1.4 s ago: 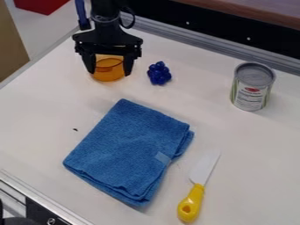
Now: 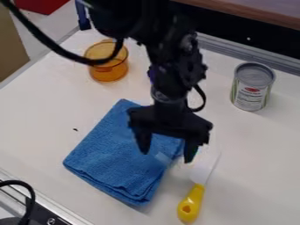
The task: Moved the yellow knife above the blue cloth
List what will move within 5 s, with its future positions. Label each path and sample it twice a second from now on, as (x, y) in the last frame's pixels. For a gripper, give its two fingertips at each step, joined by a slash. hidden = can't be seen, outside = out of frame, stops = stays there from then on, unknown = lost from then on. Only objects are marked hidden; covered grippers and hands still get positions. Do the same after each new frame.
toy knife with yellow handle: (198, 187) (198, 187) (198, 187) (198, 187) (202, 178) (213, 157) (224, 135) (200, 112) (185, 101) (184, 107) (186, 112)
black robot gripper: (144, 153)/(187, 162) (159, 173)/(202, 182) (170, 194)/(212, 203) (175, 200)/(212, 210) (188, 191)/(213, 195) (202, 170)/(224, 171) (216, 150)/(234, 147) (200, 124)/(210, 117) (190, 110)/(195, 101) (190, 118)/(197, 105) (191, 126)/(203, 107)

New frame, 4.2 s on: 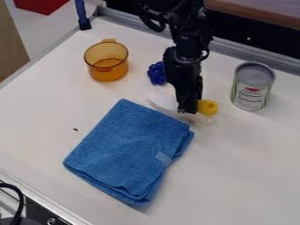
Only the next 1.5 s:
toy knife with yellow handle: (183, 104) (185, 109) (186, 112) (186, 112)
black robot gripper: (189, 113)/(194, 104) (191, 121)/(200, 106) (184, 122)/(200, 103) (164, 112)/(191, 94)

